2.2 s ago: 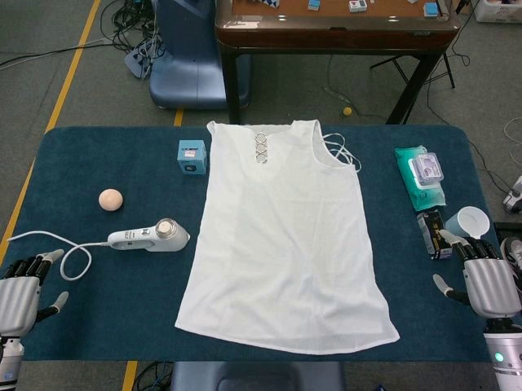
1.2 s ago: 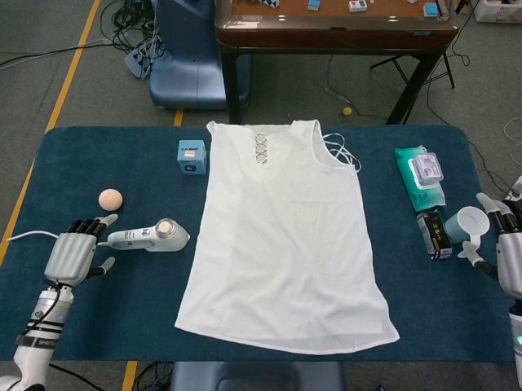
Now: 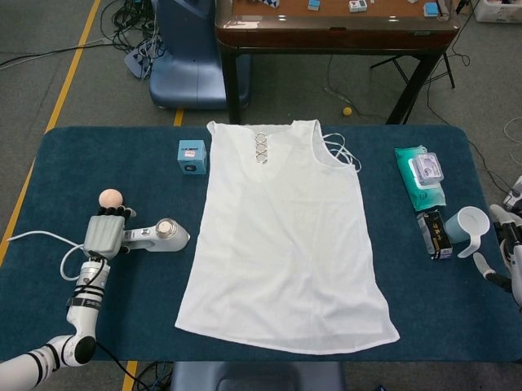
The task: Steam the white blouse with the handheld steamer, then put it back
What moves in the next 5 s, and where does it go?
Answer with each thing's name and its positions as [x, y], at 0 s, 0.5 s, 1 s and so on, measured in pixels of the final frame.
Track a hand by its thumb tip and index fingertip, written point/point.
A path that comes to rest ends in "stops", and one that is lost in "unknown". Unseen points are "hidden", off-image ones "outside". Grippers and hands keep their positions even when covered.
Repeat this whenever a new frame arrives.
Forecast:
white handheld steamer: [153, 237] [151, 233] [153, 233] [156, 233] [154, 234] [155, 232] [158, 232] [185, 231] [211, 237] [226, 244] [226, 243]
left robot hand: [130, 243]/[135, 214] [130, 236]/[134, 209] [147, 239]/[150, 218] [149, 239]/[151, 218] [146, 241]/[148, 222] [155, 239]/[147, 221] [157, 239]/[150, 221] [180, 239]/[176, 219] [204, 243]/[202, 223] [218, 246]/[217, 227] [220, 247]/[218, 227]
right robot hand: [475, 254]/[491, 206] [480, 256]/[498, 208] [483, 260]/[501, 212] [484, 262]/[502, 214] [481, 263]/[500, 215] [465, 267]/[476, 220] [415, 271]/[407, 232] [355, 299]/[325, 275] [327, 304]/[302, 282] [310, 303]/[285, 283] [309, 306]/[285, 286]

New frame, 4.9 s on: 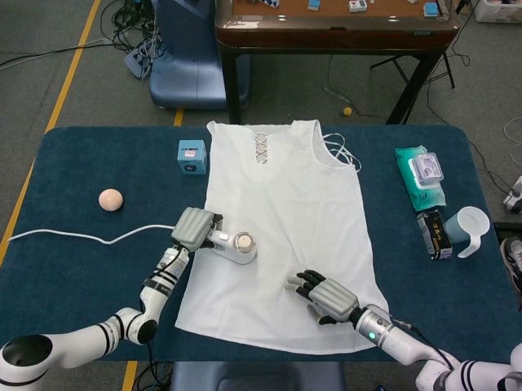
white handheld steamer: [228, 244] [232, 244] [242, 246] [238, 239] [229, 234] [239, 248] [223, 247] [195, 238] [170, 228] [146, 234] [137, 239]
left robot hand: [222, 248]/[219, 227] [225, 248]/[223, 229] [235, 250]/[233, 231] [232, 242]/[229, 223] [224, 238]/[220, 220] [231, 252]/[229, 235] [217, 251]/[214, 234] [189, 243]/[185, 225] [163, 234]/[159, 215] [139, 239]/[134, 222] [131, 245]/[126, 223]
right robot hand: [309, 306]/[285, 286] [309, 306]/[284, 286] [309, 307]/[284, 287] [309, 309]/[285, 289] [308, 310]/[284, 290] [308, 313]/[283, 293] [308, 313]/[283, 293] [306, 314]/[282, 295] [307, 305]/[284, 275] [331, 275]/[316, 230] [355, 261]/[345, 211]

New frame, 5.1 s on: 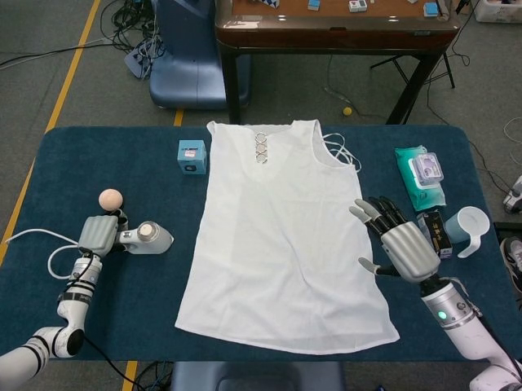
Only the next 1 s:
left robot hand: [130, 246]/[126, 222] [122, 252]/[110, 199] [96, 255]/[85, 206]
right robot hand: [360, 259]/[350, 209] [372, 255]/[365, 204] [400, 254]/[397, 205]

